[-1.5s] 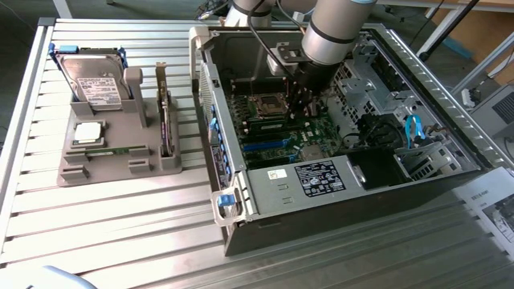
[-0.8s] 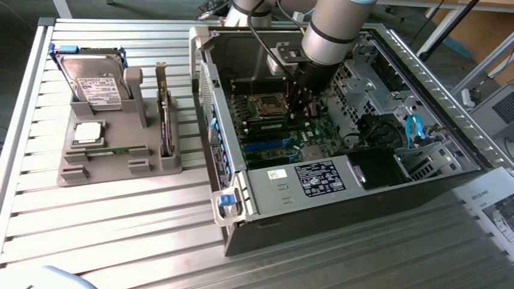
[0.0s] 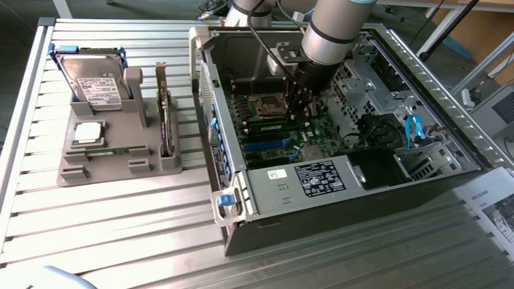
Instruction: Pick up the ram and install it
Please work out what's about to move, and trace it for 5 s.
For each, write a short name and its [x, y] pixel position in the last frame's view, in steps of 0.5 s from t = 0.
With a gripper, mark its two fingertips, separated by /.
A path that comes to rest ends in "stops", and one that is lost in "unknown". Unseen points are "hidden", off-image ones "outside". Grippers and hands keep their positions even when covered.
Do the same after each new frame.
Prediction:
gripper: [289, 120]/[290, 122] [289, 119]/[290, 123] [289, 119]/[290, 122] [290, 116]/[291, 119] [292, 111]/[293, 115] [294, 107]/[295, 110] [296, 101]/[297, 105] [298, 97]/[299, 100] [299, 93]/[301, 96] [301, 89]/[302, 93] [302, 86]/[304, 89]

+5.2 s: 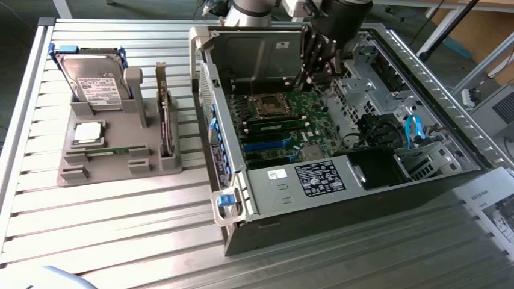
gripper: [303, 85]/[304, 88] [303, 84]/[305, 87] [303, 84]/[305, 87] [303, 84]/[305, 87] [304, 85]/[304, 85] [304, 85]/[304, 85] [308, 85]/[308, 85] [316, 84]/[316, 84] [322, 84]/[322, 84] stops

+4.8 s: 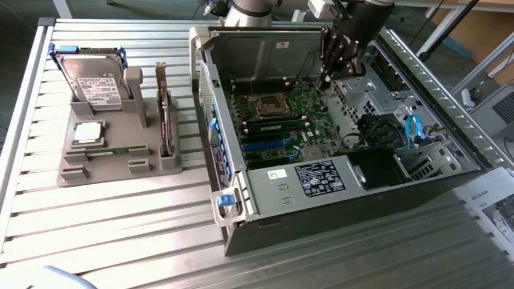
gripper: [322, 85]/[322, 85] [321, 87]/[321, 88] [319, 91]/[319, 91] [318, 95]/[318, 95] [316, 98]/[316, 98] [315, 101]/[315, 101] [313, 103]/[313, 104] [312, 106]/[312, 106] [311, 109]/[311, 109] [309, 115]/[309, 115] [308, 119]/[308, 119]

